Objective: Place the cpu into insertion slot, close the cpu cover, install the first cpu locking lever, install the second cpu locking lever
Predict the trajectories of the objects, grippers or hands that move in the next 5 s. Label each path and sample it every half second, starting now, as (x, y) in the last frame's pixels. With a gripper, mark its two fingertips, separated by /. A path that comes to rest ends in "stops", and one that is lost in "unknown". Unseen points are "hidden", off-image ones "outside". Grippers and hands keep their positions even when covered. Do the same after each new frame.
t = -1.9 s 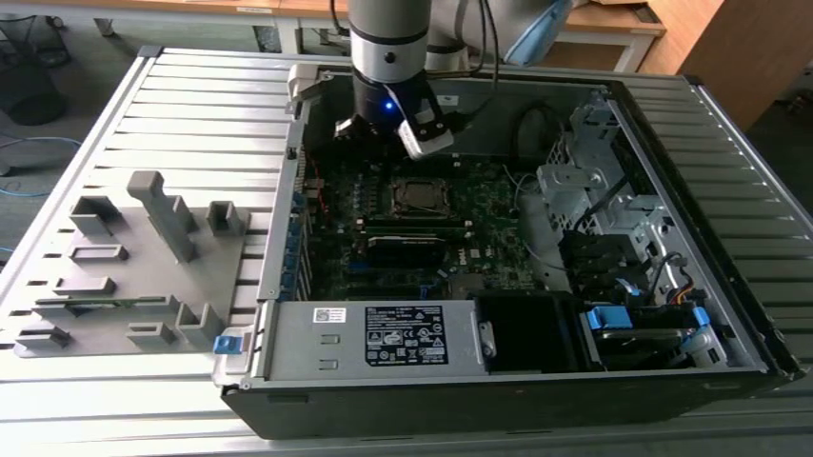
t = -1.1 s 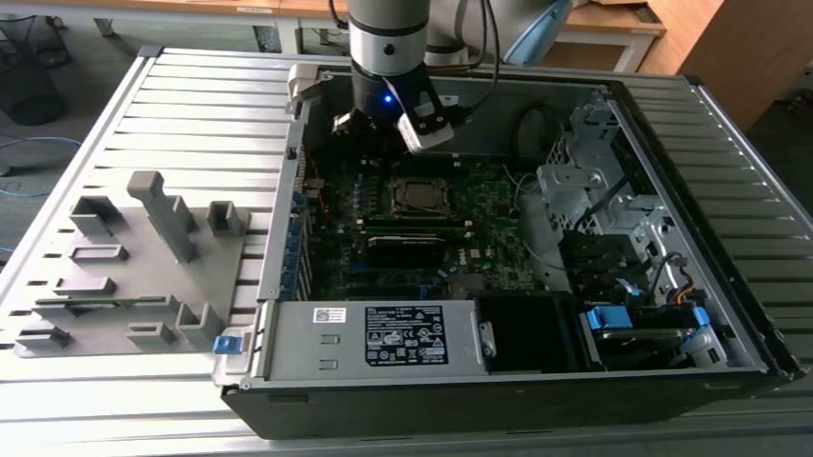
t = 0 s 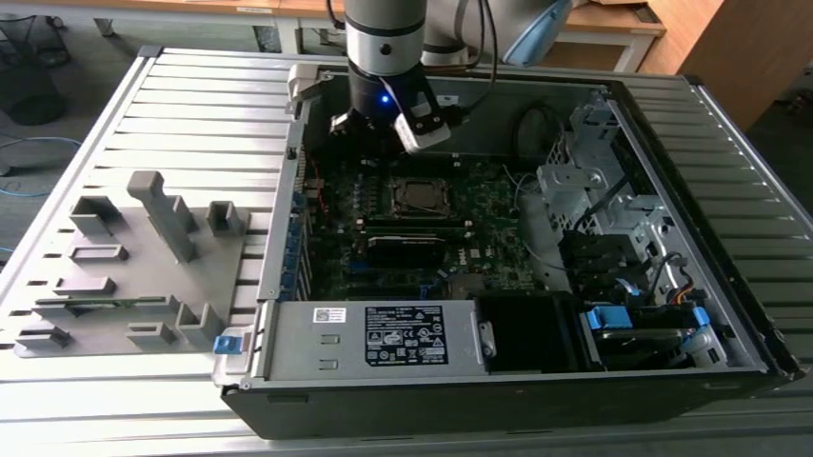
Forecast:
gripper: (386, 179)/(385, 179) (381, 180)/(380, 180) (380, 177)/(380, 177) (379, 173)/(379, 173) (379, 168)/(378, 168) (377, 166)/(376, 166) (376, 162)/(375, 162) (376, 161)/(375, 161) stops

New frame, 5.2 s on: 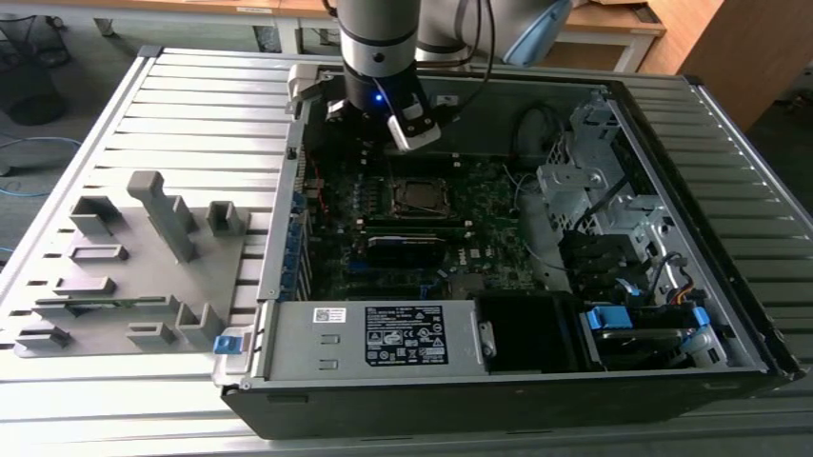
metal cpu locking lever: (391, 161) (399, 161) (412, 166) stops
gripper: (383, 157)/(383, 157) (390, 157)/(390, 157) (397, 157)/(397, 157) (399, 157)/(398, 157) (401, 159)/(400, 159) (405, 159)/(405, 159) stops

